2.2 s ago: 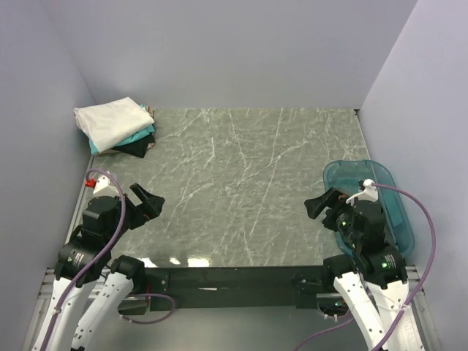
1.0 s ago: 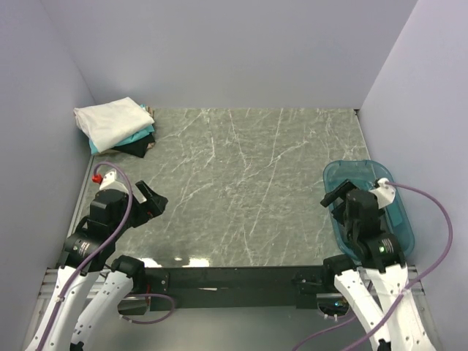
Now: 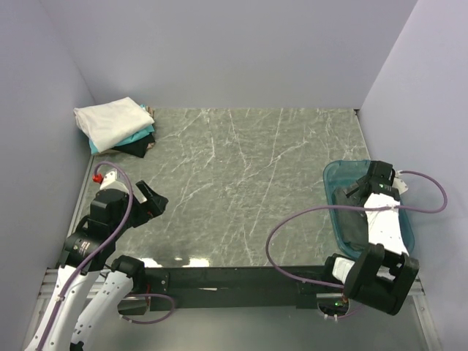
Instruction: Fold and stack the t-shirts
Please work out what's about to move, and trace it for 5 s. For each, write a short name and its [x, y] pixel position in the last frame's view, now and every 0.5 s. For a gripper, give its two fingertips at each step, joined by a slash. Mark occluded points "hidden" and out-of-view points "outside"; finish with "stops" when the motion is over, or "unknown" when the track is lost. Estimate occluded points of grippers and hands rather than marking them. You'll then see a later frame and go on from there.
dark grey t-shirt: [363, 218] [362, 218] [360, 218] [365, 183] [324, 170] [254, 188] [234, 207] [234, 207] [234, 207] [235, 201] [242, 193]
robot's left gripper: [144, 210]/[166, 199] [143, 210]/[165, 199] [143, 209]/[165, 199] [143, 210]/[166, 199] [144, 210]/[166, 199] [144, 210]/[166, 199] [141, 210]/[163, 198] [144, 209]/[165, 199] [144, 210]/[165, 199] [149, 209]/[167, 201] [163, 203]/[180, 197]
robot's right gripper: [350, 198]/[365, 218] [344, 207]/[358, 224] [349, 211]/[349, 211] [390, 154]/[390, 154] [332, 142]/[332, 142] [260, 158]/[269, 162] [267, 200]/[286, 206] [254, 220]/[268, 225] [245, 222]/[254, 224] [247, 203]/[247, 203] [298, 167]/[298, 167]

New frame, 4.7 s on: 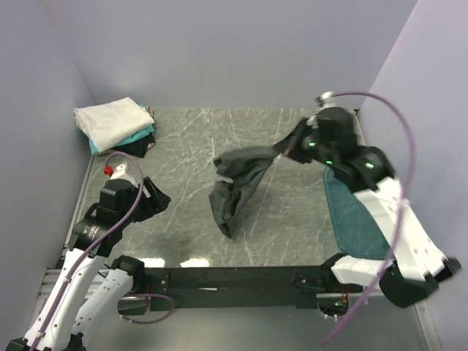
dark grey t-shirt: [239, 184] [245, 201] [246, 205] [246, 205] [246, 205] [246, 205] [246, 205] [256, 176] [261, 185] [263, 191] [263, 191]
robot's left gripper: [152, 206]/[169, 198] [180, 203]/[198, 199] [196, 206]/[212, 203] [204, 197]/[214, 196] [204, 195]/[212, 194] [203, 195]/[211, 194] [206, 195]/[206, 195] [155, 119]/[155, 119] [178, 184]/[178, 184] [209, 182]/[212, 181] [218, 184]/[223, 183]
robot's right gripper: [274, 147]/[274, 147] [297, 203]/[297, 203] [295, 202]/[295, 202] [293, 205]/[293, 205] [292, 207]/[292, 207] [291, 207]/[291, 207] [291, 206]/[291, 206] [298, 127]/[298, 127] [295, 196]/[295, 196] [296, 209]/[296, 209] [294, 208]/[294, 208]

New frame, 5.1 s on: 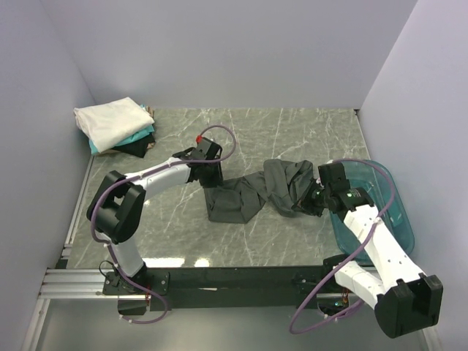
dark grey t-shirt: [263, 191] [263, 191] [263, 190] [257, 182] [231, 164] [225, 193] stops
robot's left gripper: [216, 185]/[223, 184] [215, 194]/[222, 193] [222, 193]/[222, 193] [208, 160]/[208, 160] [133, 149]/[133, 149] [153, 193]/[153, 193] stops
robot's right gripper: [293, 207]/[293, 207] [292, 207]/[292, 207] [292, 210]/[292, 210] [294, 185]/[294, 185] [314, 163]/[314, 163] [298, 218]/[315, 230] [258, 194]/[275, 197] [229, 197]/[241, 195] [226, 204]/[235, 202] [231, 201]/[231, 201] [231, 200]/[231, 200]

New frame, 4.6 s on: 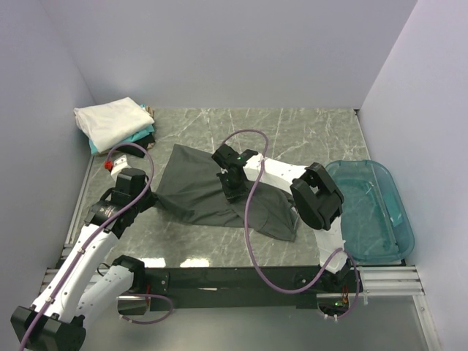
dark grey t-shirt: [225, 195] [225, 192] [227, 186] [224, 157] [217, 126] [198, 149] [161, 188] [159, 198] [159, 202] stops
robot's left gripper: [153, 195]/[153, 195] [152, 195]/[152, 195] [161, 173]/[161, 173] [145, 69]/[145, 69] [86, 70]/[86, 70] [114, 79]/[114, 79] [157, 128]/[157, 128] [144, 153]/[144, 153] [146, 161]/[146, 161] stops
robot's right gripper: [231, 201]/[231, 201] [232, 194]/[232, 194] [272, 159]/[272, 159] [303, 77]/[303, 77] [338, 71]/[338, 71] [335, 43]/[335, 43] [263, 127]/[263, 127] [193, 202]/[201, 200] [182, 226]/[192, 226] [178, 223]/[188, 223] [184, 220]/[185, 220]

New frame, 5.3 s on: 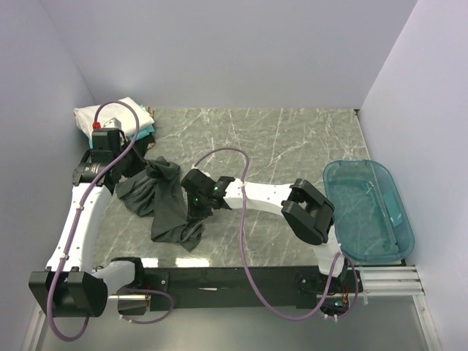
dark grey t-shirt: [160, 202] [160, 202] [183, 196] [208, 163] [231, 116] [238, 128] [238, 167] [237, 199] [235, 197] stops
robot's left gripper: [148, 163]/[148, 163] [149, 164]/[149, 164] [152, 158]/[152, 158] [156, 94]/[156, 94] [131, 73]/[131, 73] [90, 105]/[90, 105] [138, 120]/[138, 120] [156, 130]/[170, 121] [162, 152]/[177, 142] [169, 177]/[183, 167] [171, 182]/[186, 172]
robot's right gripper: [189, 220]/[190, 220] [190, 215]/[190, 215] [233, 163]/[233, 163] [286, 86]/[286, 86] [331, 50]/[331, 50] [414, 58]/[414, 58] [323, 72]/[323, 72] [276, 99]/[287, 100] [276, 128]/[291, 130] [269, 169]/[282, 173] [264, 176]/[277, 181]

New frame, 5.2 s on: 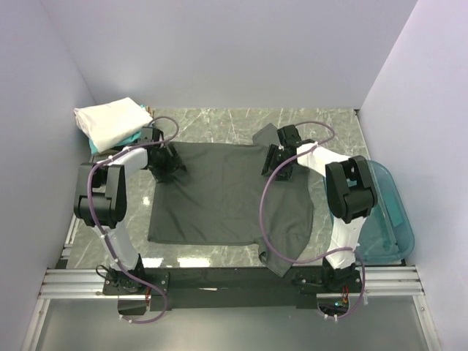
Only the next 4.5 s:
dark grey t-shirt: [234, 196] [232, 186] [232, 176] stops
robot's left gripper: [171, 180]/[186, 170] [174, 166]/[189, 157] [178, 154]/[192, 145] [166, 142]/[183, 132] [154, 189]/[166, 182] [150, 198]/[160, 192] [148, 204]/[156, 199] [148, 207]/[155, 203] [150, 208]/[153, 206] [152, 206]/[152, 206]
robot's right gripper: [263, 173]/[275, 178] [261, 163]/[273, 168] [261, 152]/[273, 156] [259, 151]/[269, 156] [257, 162]/[268, 167] [251, 167]/[262, 171] [251, 169]/[263, 172] [252, 170]/[263, 173] [253, 171]/[264, 174] [257, 180]/[269, 182]

